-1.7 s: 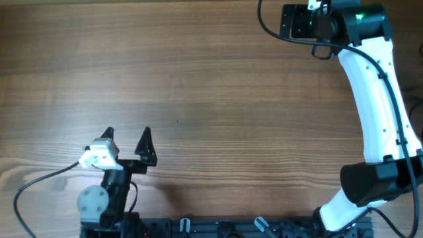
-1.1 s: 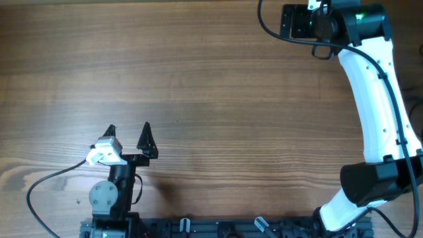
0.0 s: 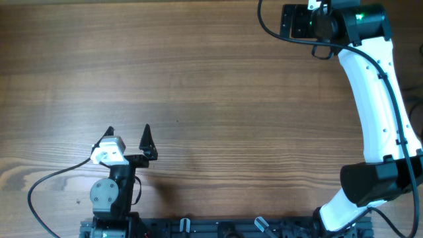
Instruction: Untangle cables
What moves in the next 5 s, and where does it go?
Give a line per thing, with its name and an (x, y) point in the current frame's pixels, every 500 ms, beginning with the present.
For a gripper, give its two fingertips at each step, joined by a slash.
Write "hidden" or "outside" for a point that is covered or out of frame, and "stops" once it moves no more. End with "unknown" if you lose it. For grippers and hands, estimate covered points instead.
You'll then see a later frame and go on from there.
robot's right gripper: (285, 21)/(323, 21) (285, 21)/(323, 21) (285, 21)/(323, 21) (285, 21)/(323, 21) outside (321, 30)/(368, 28) (323, 72)/(370, 68) (317, 101)/(362, 95) (315, 114)/(359, 108) (311, 117)/(353, 111) (306, 119)/(345, 112)

